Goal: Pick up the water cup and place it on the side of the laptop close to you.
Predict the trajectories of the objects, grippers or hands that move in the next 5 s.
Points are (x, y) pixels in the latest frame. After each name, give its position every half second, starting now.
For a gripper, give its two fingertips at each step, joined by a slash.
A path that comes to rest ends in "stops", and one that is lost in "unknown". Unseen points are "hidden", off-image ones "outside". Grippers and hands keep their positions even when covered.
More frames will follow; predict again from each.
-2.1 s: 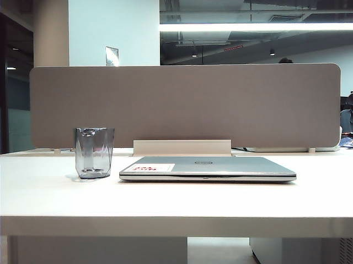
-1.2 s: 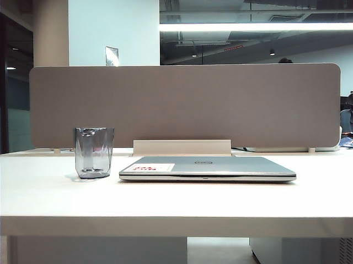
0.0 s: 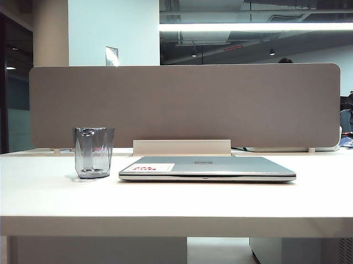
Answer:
clear plastic cup with handle: (94, 152) (94, 152) (94, 152) (94, 152) (94, 152) (95, 152) (94, 152) (89, 152) (89, 146) (106, 132) (141, 117)
robot's left gripper: outside (39, 102)/(41, 101) (57, 136)/(60, 136) (76, 157)/(81, 158) (84, 156)/(89, 158) (88, 148)/(93, 149) (95, 147)/(98, 147) (98, 146)/(100, 146) (99, 146)/(100, 146) (119, 117)/(121, 117) (168, 95)/(170, 95)

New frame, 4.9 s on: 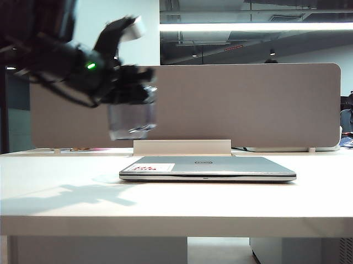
clear plastic cup with handle: (131, 112) (166, 129) (177, 152) (188, 160) (194, 162) stops
robot's left gripper: (153, 100)/(155, 100) (197, 102)/(200, 101) (211, 138)/(213, 138) (223, 139)/(226, 138) (230, 145)/(233, 145) (230, 146)/(232, 145) (225, 147)/(238, 146) (223, 148)/(241, 146) (237, 155)/(257, 154) (233, 144)/(254, 145) (158, 17)/(162, 17)

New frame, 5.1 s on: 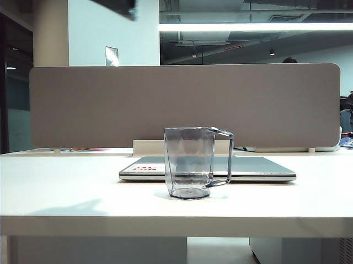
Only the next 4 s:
robot's left gripper: (135, 16)/(137, 16) (59, 30)/(61, 30) (10, 63)/(12, 64) outside outside outside outside stops

